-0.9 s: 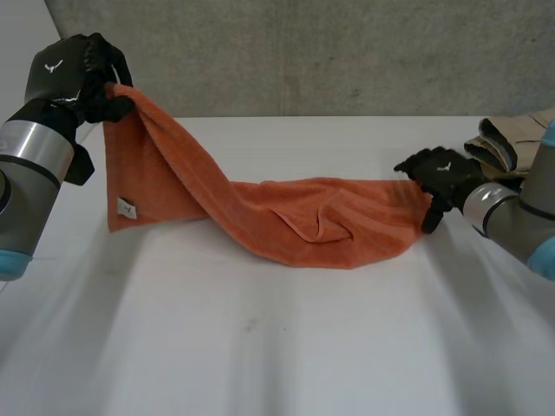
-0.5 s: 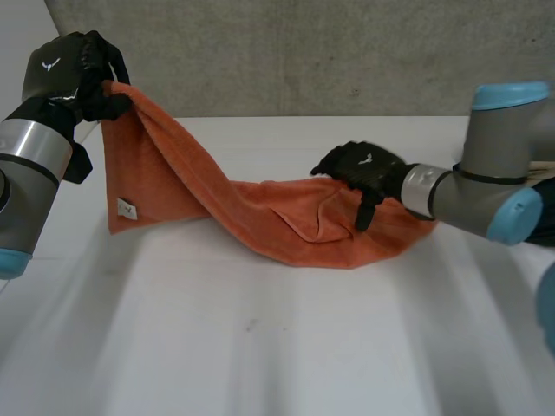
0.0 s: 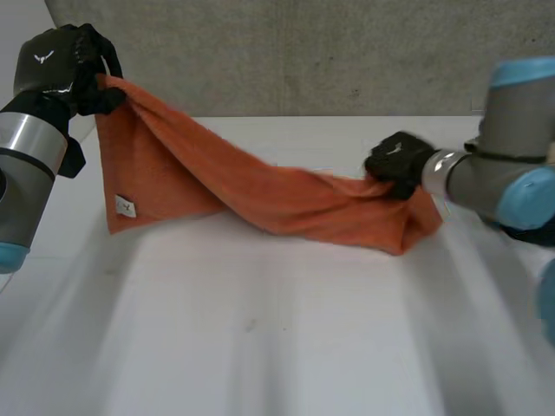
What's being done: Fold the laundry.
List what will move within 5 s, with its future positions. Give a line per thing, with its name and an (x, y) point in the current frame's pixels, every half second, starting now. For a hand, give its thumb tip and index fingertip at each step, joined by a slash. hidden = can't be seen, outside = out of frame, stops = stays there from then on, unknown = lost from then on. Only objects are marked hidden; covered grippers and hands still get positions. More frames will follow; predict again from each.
orange towel: (252, 186) (281, 160) (287, 150) (282, 195) (281, 206) (277, 205) (285, 167) (293, 129) (273, 90) (269, 198) (271, 199)
left robot hand: (123, 95)/(119, 79) (142, 74)/(142, 60) (151, 147)/(154, 130) (131, 219)/(159, 164) (163, 237)/(181, 202) (154, 228)/(165, 215) (131, 128)/(137, 116) (108, 29)/(110, 16) (95, 96)/(94, 86) (108, 164)/(106, 153) (111, 168)/(109, 157)
right robot hand: (388, 194)/(371, 179) (431, 110)/(420, 92) (401, 174)/(389, 153) (389, 233)/(373, 212) (389, 244)/(373, 224) (398, 237)/(383, 220) (418, 157)/(406, 138) (439, 77)/(429, 56) (396, 151)/(383, 126) (399, 233)/(369, 189) (379, 220)/(339, 192)

